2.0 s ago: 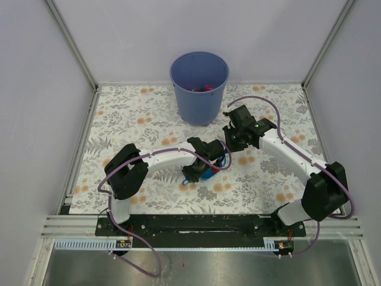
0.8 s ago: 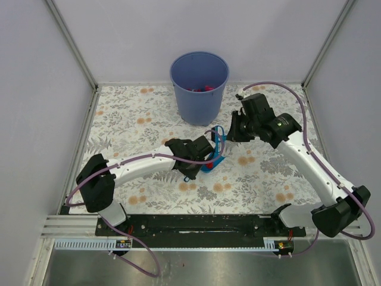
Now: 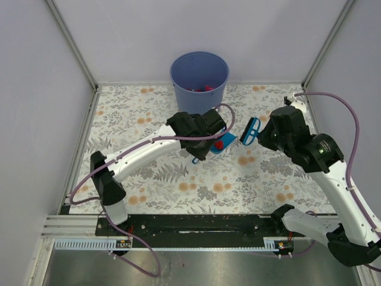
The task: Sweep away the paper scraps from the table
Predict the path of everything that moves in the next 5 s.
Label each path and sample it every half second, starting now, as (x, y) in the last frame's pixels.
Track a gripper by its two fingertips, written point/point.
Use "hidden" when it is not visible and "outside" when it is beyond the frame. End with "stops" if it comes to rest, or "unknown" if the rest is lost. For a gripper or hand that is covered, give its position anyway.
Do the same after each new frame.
blue dustpan: (218, 144) (223, 124) (223, 106) (214, 97) (216, 89) (220, 57) (213, 29) (207, 28) (193, 69) (179, 133) (178, 166)
blue hand brush with black bristles: (252, 132) (245, 149) (238, 161) (230, 162) (229, 163) (231, 166) (234, 169) (235, 170) (233, 168) stops
red paper scrap: (218, 145) (223, 126) (220, 109) (209, 100) (211, 93) (213, 65) hidden hidden hidden hidden hidden
robot's left gripper: (198, 155)/(201, 158) (206, 140)/(210, 142) (204, 120)/(208, 121) (199, 112)/(203, 112) (204, 109)/(208, 109) (218, 82)/(221, 80) (215, 43)/(214, 39) (213, 49)/(211, 45) (196, 83)/(197, 81) (172, 161)/(176, 159) (171, 180)/(175, 180)
robot's right gripper: (259, 135)/(260, 136) (254, 157)/(255, 158) (246, 164)/(247, 165) (238, 162)/(239, 163) (238, 164)/(240, 165) (241, 167)/(242, 168) (244, 171)/(245, 172) (245, 172)/(246, 172) (245, 170)/(246, 171) (240, 168)/(241, 169) (240, 168)/(240, 169)

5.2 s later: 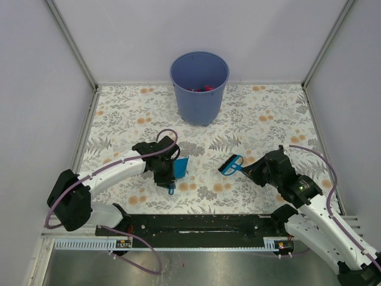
blue dustpan: (178, 172) (197, 174) (217, 176) stops
blue hand brush with black bristles: (233, 166) (234, 153) (246, 140) (241, 146) (200, 158) (186, 163) (180, 166) (176, 172) stops
robot's left gripper: (170, 188)/(174, 187) (190, 191)/(193, 190) (210, 195)/(228, 192) (203, 182)/(223, 178) (148, 174)/(167, 165) (143, 179)/(162, 170) (143, 179)/(163, 171) (141, 174)/(162, 167) (137, 172)/(158, 165) (134, 171)/(155, 164) (131, 167)/(152, 160)
robot's right gripper: (242, 169)/(243, 170) (243, 158)/(244, 159) (254, 149)/(255, 150) (252, 152)/(252, 153) (208, 159)/(209, 160) (195, 163)/(195, 164) (185, 168)/(190, 178) (164, 165)/(176, 182) (177, 158)/(192, 172) (199, 144)/(218, 149) (223, 138)/(242, 143)

